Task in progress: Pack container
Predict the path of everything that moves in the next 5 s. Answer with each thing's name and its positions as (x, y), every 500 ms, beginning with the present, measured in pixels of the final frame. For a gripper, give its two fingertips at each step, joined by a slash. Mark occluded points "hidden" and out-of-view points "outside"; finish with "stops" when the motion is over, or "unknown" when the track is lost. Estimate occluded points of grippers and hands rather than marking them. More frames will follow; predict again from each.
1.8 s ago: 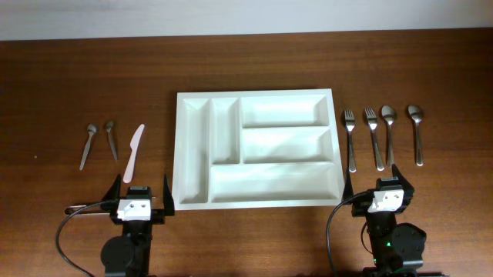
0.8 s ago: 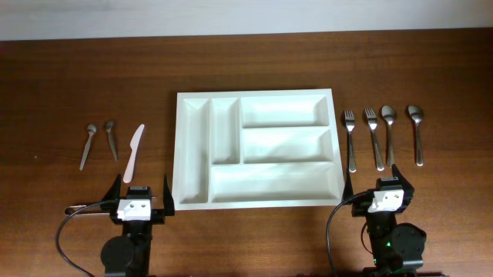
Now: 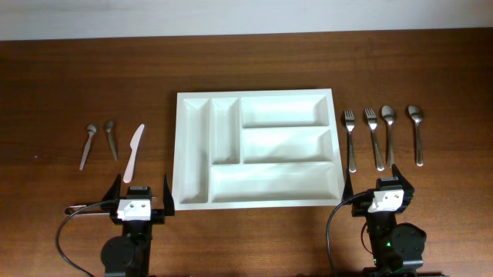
robot's left gripper: (121, 175)/(164, 176) (121, 175)/(164, 176) (121, 175)/(164, 176) (121, 175)/(164, 176) (121, 175)/(164, 176) (121, 176)/(164, 175) (107, 171)/(154, 168) (115, 166)/(159, 162) stops
robot's right gripper: (348, 170)/(391, 166) (348, 170)/(391, 166) (348, 170)/(391, 166) (348, 170)/(391, 166) (348, 170)/(391, 166) (349, 174)/(389, 172) (359, 152)/(404, 153) (370, 112)/(414, 120) (352, 126)/(389, 133) (346, 129)/(381, 135) (344, 127)/(378, 133)

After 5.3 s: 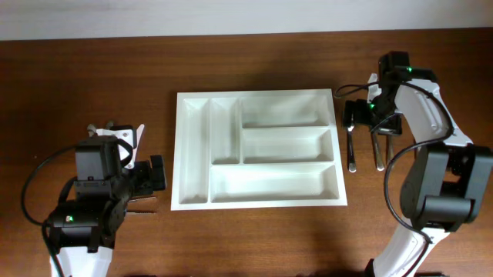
metal fork: (350, 139) (350, 139) (350, 139) (350, 139) (348, 139) (348, 139) (350, 140) (354, 124) (347, 101) (291, 100) (280, 110)
robot's right gripper: (343, 126)/(377, 132) (336, 131)/(368, 135) (331, 136)/(362, 138) (338, 138)/(353, 139) (343, 138)/(349, 139) (348, 139)/(355, 139) (350, 141)/(353, 142) (352, 141)/(352, 142) (355, 94)/(355, 94) (289, 103)/(289, 102) (281, 119)/(281, 117)

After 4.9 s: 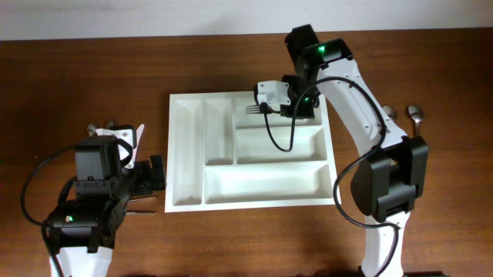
metal fork: hidden hidden hidden (374, 138) (374, 138) (374, 138) (374, 138) (374, 138) (376, 138) (373, 138) (369, 111)
robot's right gripper: (282, 116)/(282, 114) (280, 124)/(279, 114) (360, 73)/(383, 59) (370, 118)/(396, 116) (364, 131)/(389, 129) (361, 134)/(385, 132) (365, 137)/(380, 136) (371, 139)/(385, 139) (373, 141)/(382, 140) (371, 141)/(373, 141) (369, 123)/(369, 123)

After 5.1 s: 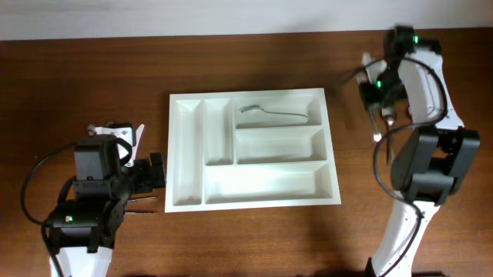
metal fork: (368, 105) (306, 87) (278, 108) (277, 120) stops
large metal spoon: (389, 135) (389, 135) (389, 135) (389, 135) (389, 135) (389, 135) (389, 135) (389, 135) (389, 135) (390, 134) (393, 124)
robot's right gripper: (367, 104)/(367, 104) (296, 90)/(296, 90) (281, 124)/(281, 124) (284, 118)/(284, 117) (298, 108)/(304, 95) (428, 76)/(450, 75) (393, 112)/(419, 112) (383, 122)/(405, 121) (379, 136)/(401, 135) (388, 135)/(394, 135) (391, 135)/(391, 135)

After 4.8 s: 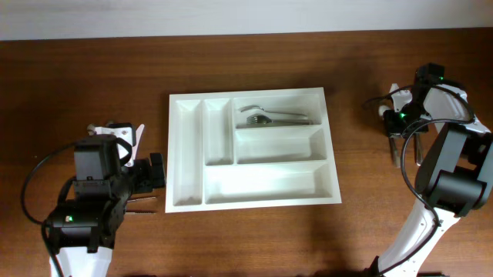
large metal spoon: (390, 134) (398, 110) (313, 119) (297, 134) (281, 149) stops
robot's right gripper: (390, 135)/(391, 135) (398, 112)/(398, 112) (313, 122)/(313, 122) (285, 148)/(285, 148) (283, 150)/(284, 146) (421, 68)/(451, 63) (426, 108)/(458, 111) (407, 126)/(434, 130) (403, 128)/(424, 132) (412, 129)/(415, 129) (411, 125)/(411, 125)

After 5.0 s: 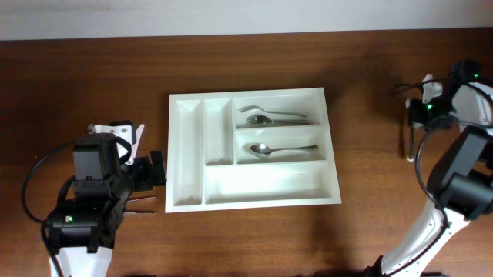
large metal spoon: (281, 149) (281, 149) (281, 149) (280, 150) (273, 155) stops
large metal spoon: (411, 127) (332, 117) (289, 127) (279, 144) (284, 146) stops
robot's left gripper: (116, 159)/(160, 156) (116, 159)/(160, 156) (116, 159)/(160, 156) (116, 159)/(160, 156) (116, 159)/(160, 156) (117, 168)/(161, 164) (111, 207)/(155, 198) (90, 238)/(115, 197) (81, 223)/(88, 182) (108, 227)/(115, 190) (111, 226)/(114, 190)
robot's right gripper: (411, 125)/(411, 125) (340, 93)/(340, 93) (278, 130)/(278, 129) (278, 147)/(278, 145) (281, 149)/(283, 137) (371, 79)/(413, 62) (382, 124)/(429, 122) (373, 145)/(415, 150) (370, 144)/(410, 151) stops

